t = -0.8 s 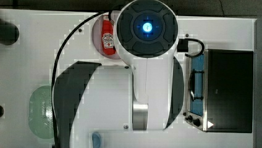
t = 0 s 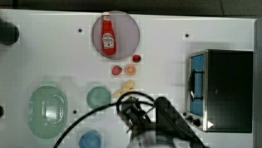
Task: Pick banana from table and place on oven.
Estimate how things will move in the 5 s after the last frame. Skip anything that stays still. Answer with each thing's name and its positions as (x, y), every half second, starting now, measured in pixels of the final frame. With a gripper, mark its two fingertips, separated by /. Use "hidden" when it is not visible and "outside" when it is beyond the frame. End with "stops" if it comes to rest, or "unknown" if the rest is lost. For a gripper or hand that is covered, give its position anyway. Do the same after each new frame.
yellow peeled toy banana: (126, 91) (126, 91) (126, 91) (126, 91) hidden hidden hidden hidden (183, 72) (205, 80) (227, 87)
gripper: (157, 134)/(136, 106) (151, 108)/(137, 88) (142, 98)/(129, 82) (134, 96)/(123, 82) (133, 101)/(122, 90) (128, 95)/(123, 90) (126, 91)/(121, 86) (134, 88)/(127, 80) (165, 81)/(159, 72) (214, 99)/(207, 90) (239, 98)/(232, 92)

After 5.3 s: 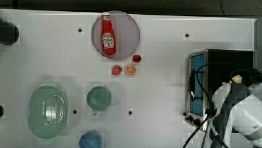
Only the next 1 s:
yellow peeled toy banana: (229, 87) (227, 89) (225, 90)
gripper: (240, 100)/(231, 94) (247, 102)/(227, 91) (252, 98)/(228, 86)

